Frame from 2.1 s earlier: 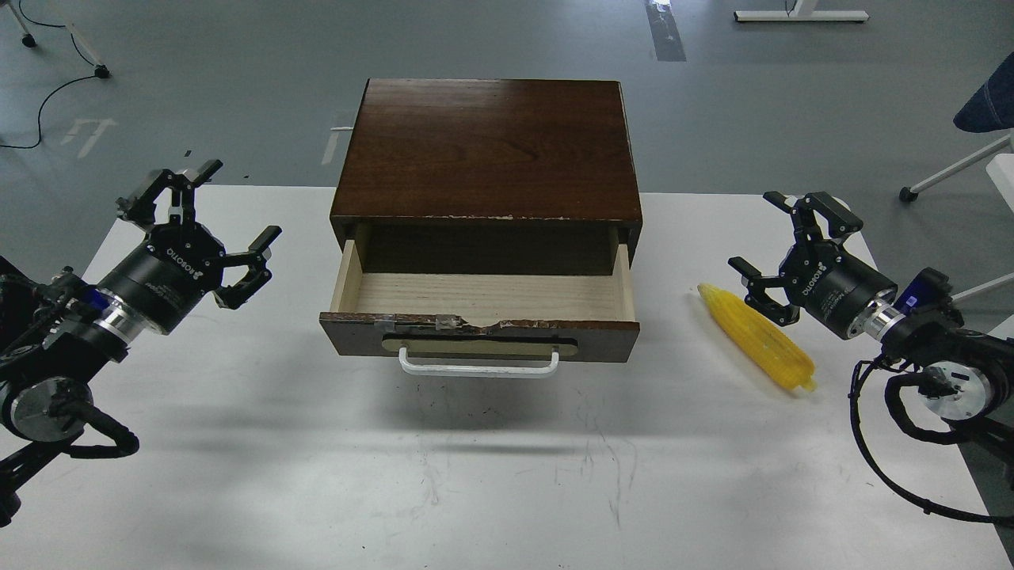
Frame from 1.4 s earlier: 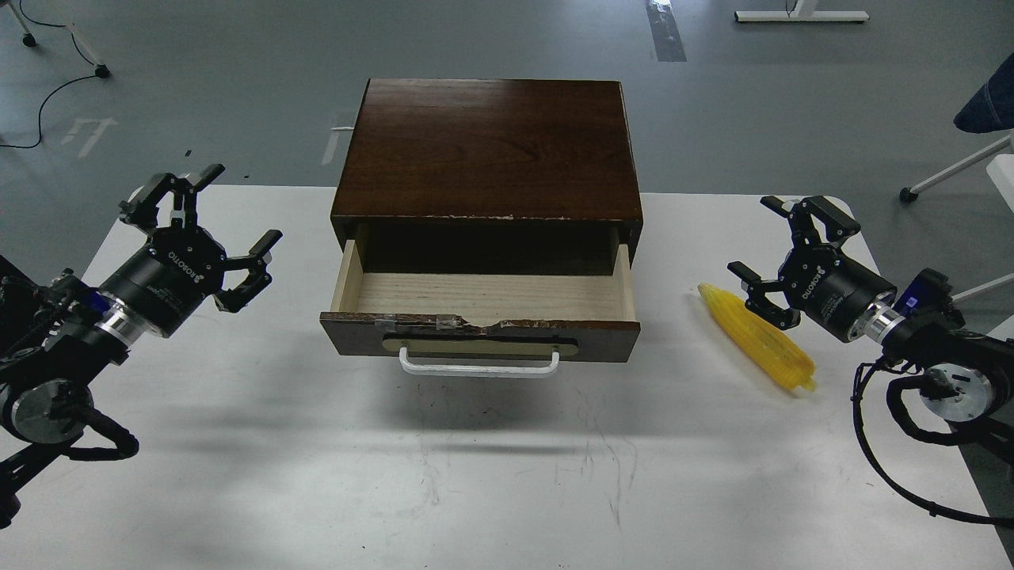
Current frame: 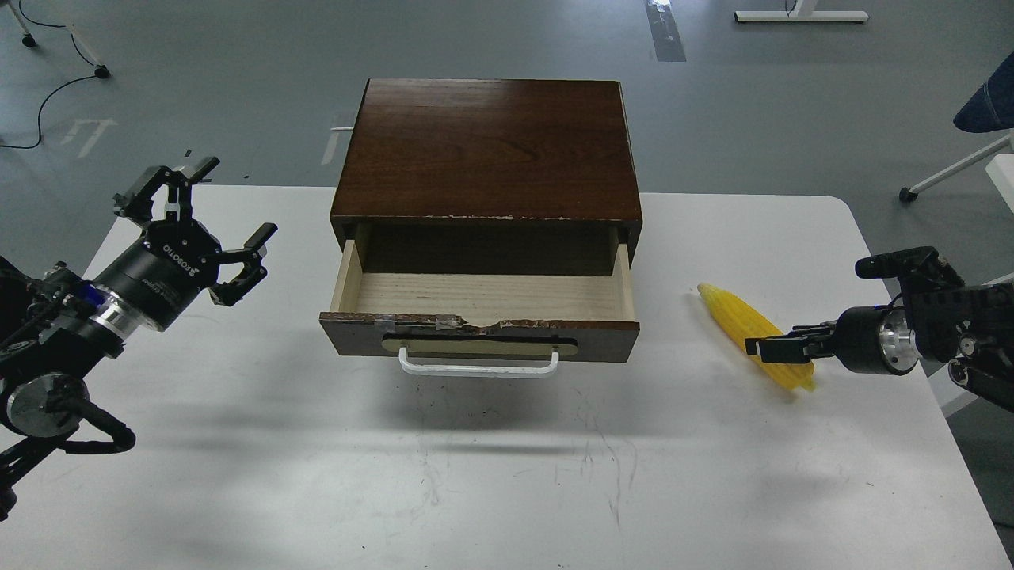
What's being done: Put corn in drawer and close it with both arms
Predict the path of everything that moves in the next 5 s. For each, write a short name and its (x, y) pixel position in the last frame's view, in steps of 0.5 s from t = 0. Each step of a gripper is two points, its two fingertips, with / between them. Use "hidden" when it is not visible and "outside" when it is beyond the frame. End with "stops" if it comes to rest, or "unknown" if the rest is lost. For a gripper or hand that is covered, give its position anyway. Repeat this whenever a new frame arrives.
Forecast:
yellow corn cob: (757, 337) (753, 308) (641, 150) (505, 192) (462, 277) (474, 291) (488, 295) stops
robot's left gripper: (203, 155)/(261, 215) (204, 157)/(261, 216) (200, 153)/(258, 213) (187, 150)/(246, 211) (186, 150)/(245, 211) (186, 150)/(245, 211) (186, 150)/(245, 210) (194, 153)/(252, 213) (178, 142)/(237, 202) (165, 13)/(225, 91) (561, 280)/(542, 256)
robot's right gripper: (750, 346)/(779, 340) (755, 329)/(759, 328) (653, 101)/(658, 100) (489, 260)/(492, 255) (488, 297)/(494, 272) (491, 311)/(507, 250) (463, 149)/(512, 110) (731, 33)/(726, 96) (778, 164)/(740, 221) (766, 175)/(728, 232) (766, 181)/(730, 237)

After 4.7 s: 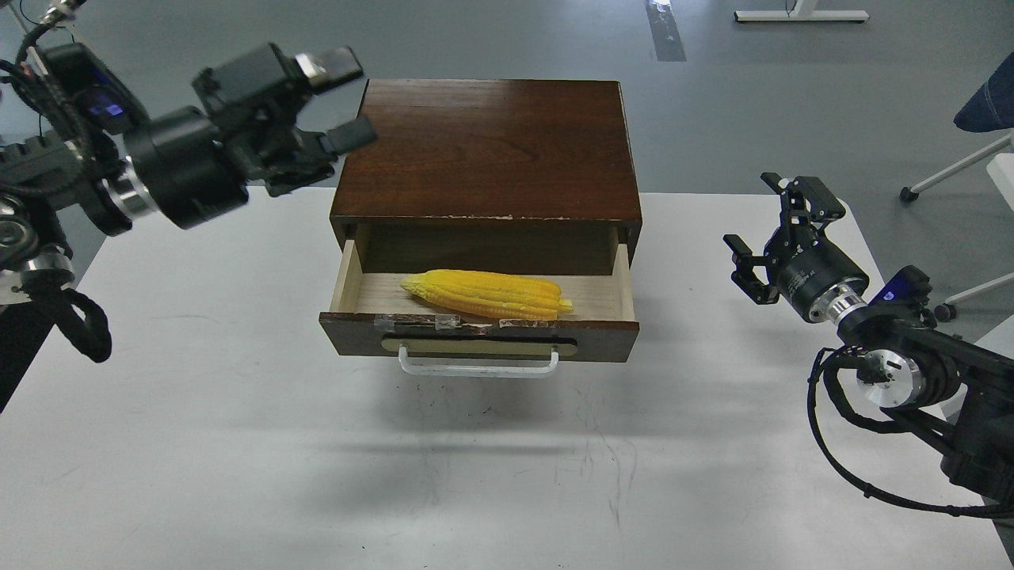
yellow corn cob: (488, 295) (488, 295) (488, 295) (488, 295) (488, 295) (487, 291) (486, 282) (488, 266) (490, 258) (490, 247) (490, 239)
wooden drawer with white handle: (482, 298) (482, 298) (482, 298) (482, 298) (482, 298) (482, 294) (482, 285) (482, 269) (483, 260) (483, 250) (485, 240)
robot's left gripper: (348, 50)/(366, 112) (619, 383)/(619, 383) (549, 441)/(549, 441) (509, 375)/(509, 375) (504, 377)/(504, 377) (495, 370)/(495, 370) (488, 359)/(488, 359) (479, 342)/(479, 342) (478, 329)/(478, 329) (467, 319)/(467, 319) (469, 309)/(469, 309)
robot's right gripper: (766, 177)/(729, 233) (767, 186)/(732, 242) (767, 199)/(732, 254) (765, 203)/(731, 258) (766, 204)/(731, 259) (765, 205)/(731, 260) (763, 210)/(729, 265) (763, 215)/(729, 269) (763, 218)/(729, 272) stops

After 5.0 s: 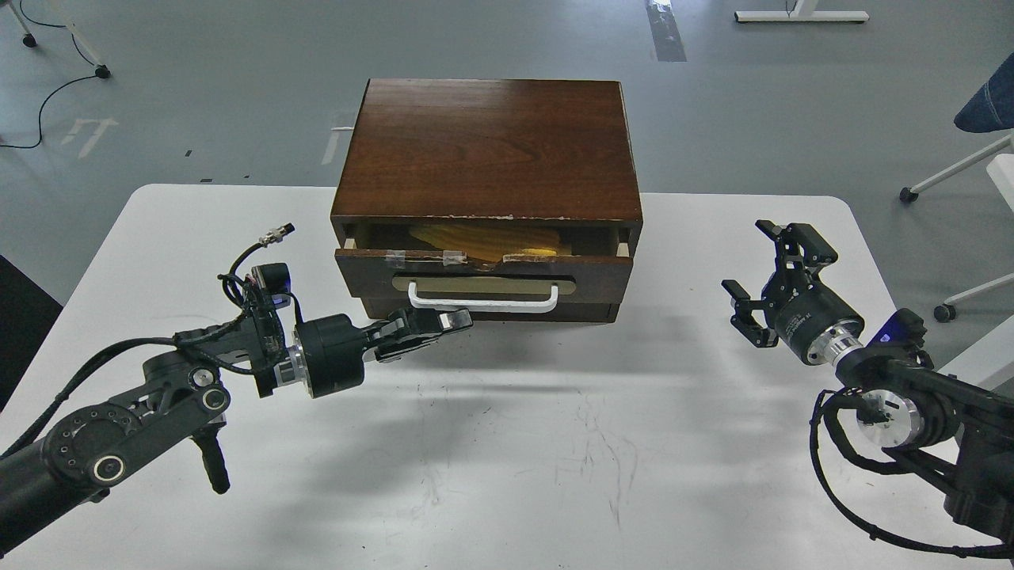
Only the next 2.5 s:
wooden drawer with white handle: (485, 241) (485, 235) (485, 226) (485, 219) stops
robot's left gripper: (469, 309)/(469, 309) (466, 300)/(466, 300) (463, 288)/(463, 288) (456, 279)/(456, 279) (453, 279)/(453, 279) (464, 280)/(454, 302)

